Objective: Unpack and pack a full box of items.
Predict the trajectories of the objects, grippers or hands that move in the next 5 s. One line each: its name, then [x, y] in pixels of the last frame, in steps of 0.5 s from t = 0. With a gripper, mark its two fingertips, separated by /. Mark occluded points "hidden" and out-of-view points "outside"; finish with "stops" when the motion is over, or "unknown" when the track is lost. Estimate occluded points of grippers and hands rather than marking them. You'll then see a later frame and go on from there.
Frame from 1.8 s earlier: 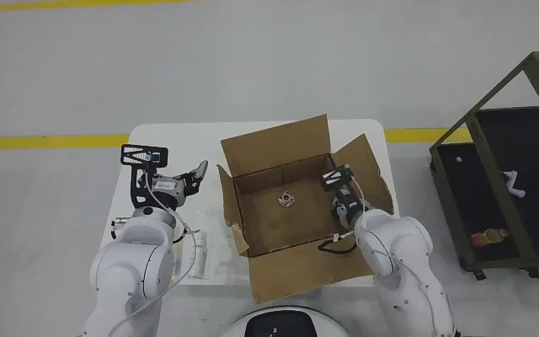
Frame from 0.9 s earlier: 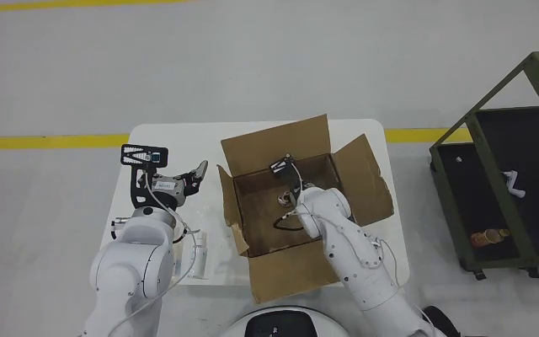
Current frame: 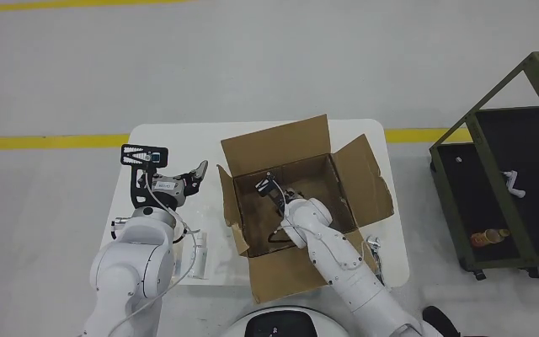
robot's right gripper: [279, 206]/[293, 194] [277, 206]/[294, 191] [278, 204]/[294, 191] [277, 204]/[294, 191] [277, 204]/[293, 192] [280, 199]/[286, 194] [282, 206]/[288, 201] [287, 214]/[295, 208] [283, 216]/[298, 204] [283, 218]/[299, 205] [281, 220]/[296, 206]

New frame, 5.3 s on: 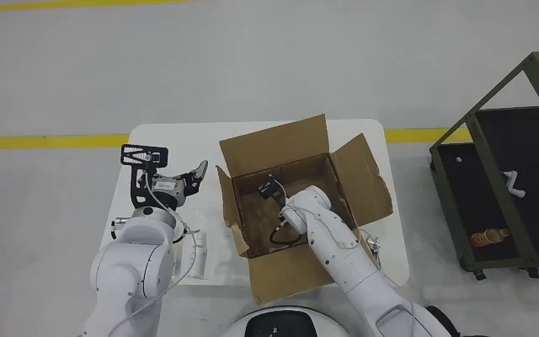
round metal flange: hidden hidden hidden hidden hidden hidden hidden [302, 185] [319, 162] [369, 147] [398, 175]
robot's right gripper: [281, 218]/[296, 205] [283, 220]/[298, 207] [282, 218]/[297, 205] [282, 216]/[297, 204] [285, 218]/[296, 208] [287, 214]/[293, 209] [287, 190]/[293, 185] [297, 184]/[304, 179] [310, 156]/[318, 152] [366, 147]/[377, 144] [397, 172]/[408, 171]

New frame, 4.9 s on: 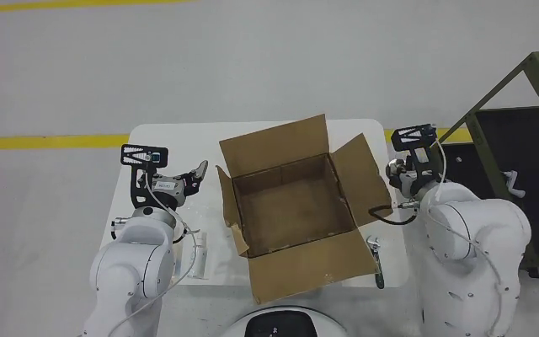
round metal flange: [397, 169] [403, 198] [412, 228] [410, 251] [405, 261] [399, 261] [393, 262] stops
robot's right gripper: [392, 168]/[403, 166] [400, 197]/[410, 196] [409, 226]/[419, 226] [407, 249]/[417, 249] [401, 259]/[411, 259] [396, 259]/[405, 258] [390, 261]/[398, 260] [384, 260]/[406, 259] [415, 215]/[417, 215] [415, 192]/[415, 192] [426, 151]/[427, 151]

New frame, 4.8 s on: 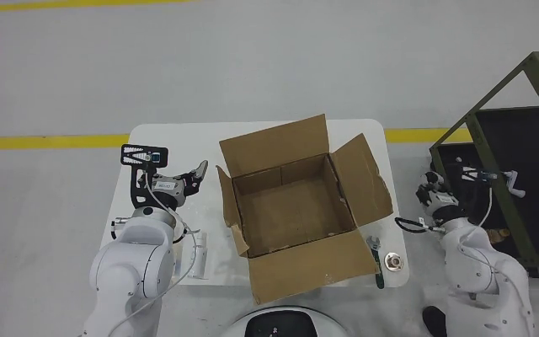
robot's left gripper: [146, 159]/[209, 164] [146, 159]/[209, 164] [146, 159]/[209, 164] [166, 174]/[221, 191] [166, 213]/[212, 237] [150, 237]/[195, 258] [147, 249]/[189, 269] [145, 250]/[187, 264] [140, 252]/[182, 261] [143, 256]/[184, 264] [155, 258]/[178, 263]
robot's right gripper: [420, 176]/[421, 176] [374, 137]/[375, 137] [331, 149]/[332, 149] [329, 146]/[330, 146] [332, 153]/[333, 152] [332, 153]/[333, 152] [332, 153]/[333, 152] [331, 154]/[331, 154] stops

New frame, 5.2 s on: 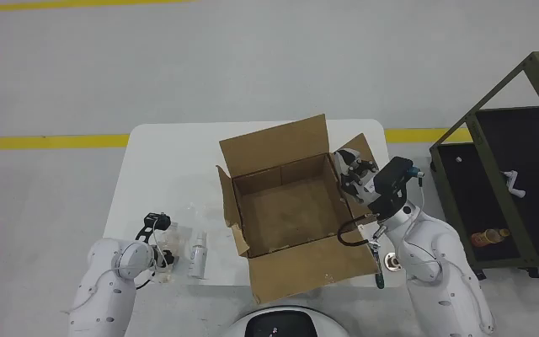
clear plastic bottle: [167, 253] [157, 227] [156, 216] [156, 216] [156, 216] [156, 216] [154, 208] [154, 189] [175, 170] [207, 160] [249, 179]
robot's left gripper: [155, 255]/[178, 260] [148, 229]/[173, 232] [147, 219]/[173, 220] [147, 219]/[173, 220] [147, 219]/[173, 220] [147, 219]/[173, 220] [147, 213]/[173, 214] [147, 188]/[174, 191] [150, 187]/[177, 190] [206, 153]/[229, 163] [244, 179]/[264, 191]
robot's right gripper: [332, 154]/[333, 153] [405, 120]/[430, 112] [391, 169]/[430, 152] [375, 178]/[408, 169] [363, 180]/[377, 182] [376, 182]/[376, 182] [368, 186]/[371, 189] [383, 160]/[418, 162] [376, 149]/[403, 137] [389, 142]/[389, 142] [399, 143]/[399, 142]

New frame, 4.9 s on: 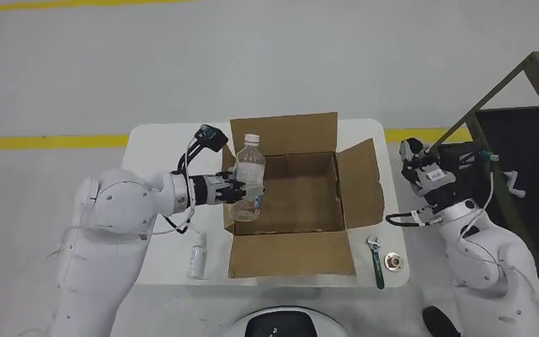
clear plastic bottle: [248, 179] [253, 180] [269, 187] [277, 192] [276, 194] [275, 196] [272, 199] [269, 202] [267, 206] stops
robot's left gripper: [244, 179]/[264, 191] [244, 179]/[264, 190] [270, 186]/[292, 197] [271, 196]/[294, 204] [274, 197]/[297, 204] [268, 198]/[293, 204] [260, 198]/[285, 201] [256, 204]/[281, 207] [255, 209]/[279, 211] [255, 211]/[281, 213] [250, 206]/[292, 210]

